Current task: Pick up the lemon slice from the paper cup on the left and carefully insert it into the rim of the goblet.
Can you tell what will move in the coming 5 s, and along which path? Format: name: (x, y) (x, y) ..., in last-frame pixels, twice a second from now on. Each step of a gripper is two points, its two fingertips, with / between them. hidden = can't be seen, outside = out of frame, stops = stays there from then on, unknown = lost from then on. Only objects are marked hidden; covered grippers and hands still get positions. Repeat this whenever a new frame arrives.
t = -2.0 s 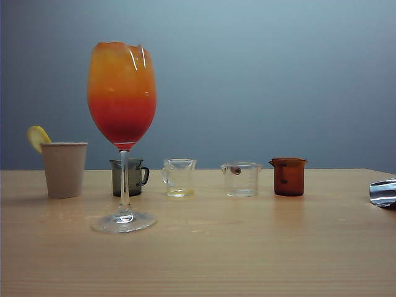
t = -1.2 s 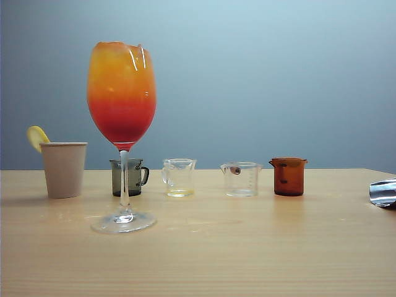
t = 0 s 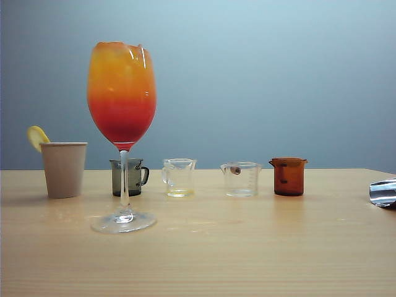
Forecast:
robot's left gripper: outside (0, 59)/(7, 59) (2, 61)/(15, 75) (22, 106)/(26, 123) (24, 125)/(26, 145) (30, 113)/(32, 132) (33, 128)/(31, 146) (33, 122)/(30, 138) (31, 112)/(28, 123) (30, 125)/(25, 134) (38, 125)/(30, 136)

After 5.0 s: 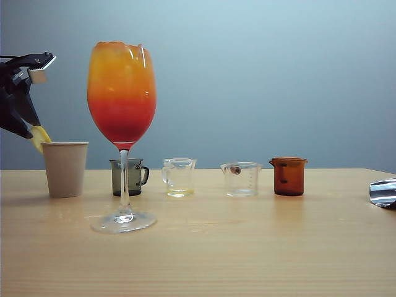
lemon slice: (41, 140) (41, 140) (44, 140) (46, 138) (48, 126) (57, 97) (72, 63) (88, 38) (97, 0) (99, 1) (88, 12)
paper cup: (66, 169) (66, 169) (67, 168) (67, 167) (64, 163) (58, 166) (50, 169) stops
robot's left gripper: (38, 125)/(30, 136) (43, 132)/(36, 143) (41, 137)/(39, 140) (42, 135)/(42, 136) (44, 124)/(44, 125) (47, 111)/(47, 112) (67, 61)/(67, 62) (85, 35)/(85, 34) outside outside (82, 10)/(81, 9)

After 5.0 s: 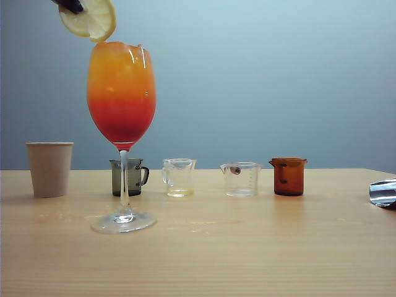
lemon slice: (87, 12) (96, 19) (91, 35) (98, 35) (94, 41) (97, 43) (97, 42) (94, 48) (95, 47) (92, 48) (92, 48)
robot's left gripper: (82, 10)/(81, 8) (91, 18)/(90, 17) (86, 35)/(85, 34) (94, 35)/(93, 34) (90, 41)/(89, 41) (91, 41)/(90, 41) (94, 39)/(92, 38) (91, 47)/(90, 47) (96, 46)/(91, 43) (100, 47)/(86, 40) (97, 35)/(77, 23)

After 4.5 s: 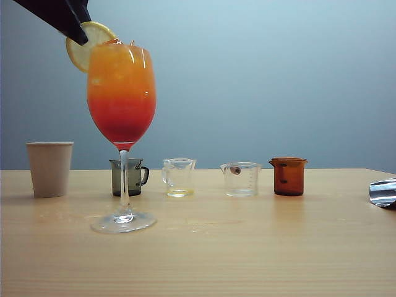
lemon slice: (92, 48) (92, 48) (91, 48) (92, 48) (95, 48) (99, 53) (100, 46) (96, 51) (98, 54) stops
robot's left gripper: (100, 47)/(87, 41) (98, 35)/(78, 23) (92, 39)/(77, 30) (90, 42)/(84, 39) (94, 40)/(93, 40) (101, 48)/(100, 47) (98, 36)/(97, 35) (95, 43)/(94, 42) (99, 48)/(98, 48) (103, 50)/(97, 47) (107, 45)/(94, 35)

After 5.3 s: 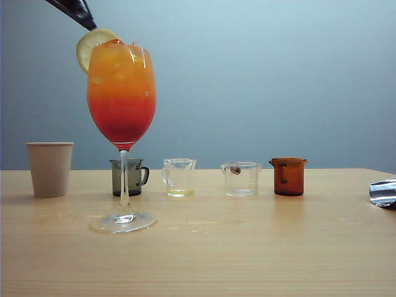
robot's left gripper: (94, 27)/(80, 10) outside outside outside outside (32, 1)/(33, 0) outside outside outside stops

